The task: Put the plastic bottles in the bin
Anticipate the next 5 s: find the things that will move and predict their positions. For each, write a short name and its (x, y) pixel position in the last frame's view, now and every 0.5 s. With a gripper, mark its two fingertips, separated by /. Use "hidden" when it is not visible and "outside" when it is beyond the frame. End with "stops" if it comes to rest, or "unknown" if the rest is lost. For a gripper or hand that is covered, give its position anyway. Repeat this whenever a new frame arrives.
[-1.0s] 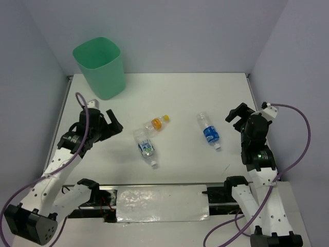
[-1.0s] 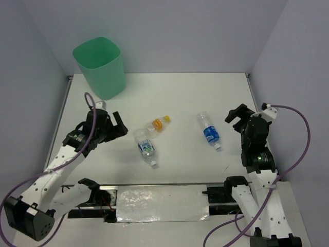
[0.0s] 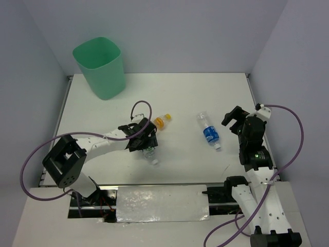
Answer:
clear bottle with green and blue label: (147, 147) (141, 130) (100, 61) (86, 42) hidden hidden hidden hidden hidden hidden hidden
small bottle with orange label and yellow cap: (158, 124) (158, 124) (158, 125) (158, 125) (159, 125) (158, 125) (158, 125) (156, 115) (153, 89) hidden hidden
robot's left gripper: (138, 148)/(154, 145) (133, 134)/(145, 130) (88, 55)/(101, 46) (76, 44)/(91, 33) (79, 39)/(96, 30) (145, 90)/(159, 99) (153, 114)/(164, 124) (152, 120)/(161, 125) (135, 65)/(147, 69) (72, 48)/(87, 40) (79, 50)/(95, 43)
robot's right gripper: (227, 114)/(244, 123) (226, 113)/(243, 121) (221, 112)/(238, 118) (221, 112)/(238, 118) (221, 114)/(238, 119) (218, 116)/(235, 120) (215, 117)/(232, 121) (215, 118)/(232, 122) (214, 120)/(230, 124) (212, 122)/(228, 126) (211, 126)/(227, 130)

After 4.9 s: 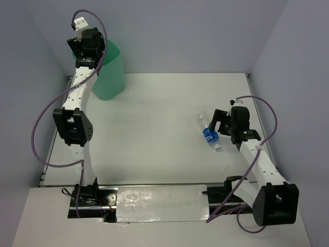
clear bottle with blue label: (209, 131) (209, 131) (208, 129) (193, 120) (173, 123) (166, 125) (138, 96) (95, 47) (94, 50) (101, 56) (103, 60)
robot's left gripper: (78, 50)/(94, 43) (96, 58)/(113, 53) (129, 114)/(145, 114) (141, 118)/(155, 117) (159, 121)/(174, 122) (159, 117)/(174, 117) (149, 104)/(161, 102) (74, 35)/(84, 24) (79, 46)/(91, 34) (69, 49)/(86, 36) (79, 134)/(93, 122)
robot's right gripper: (210, 125)/(227, 128) (208, 135)/(224, 138) (201, 136)/(216, 138) (191, 132)/(202, 131) (170, 138)/(178, 133) (166, 138)/(173, 132) (166, 137)/(177, 128) (178, 127)/(191, 122) (186, 124)/(200, 120) (191, 121)/(207, 120) (202, 128)/(218, 130)

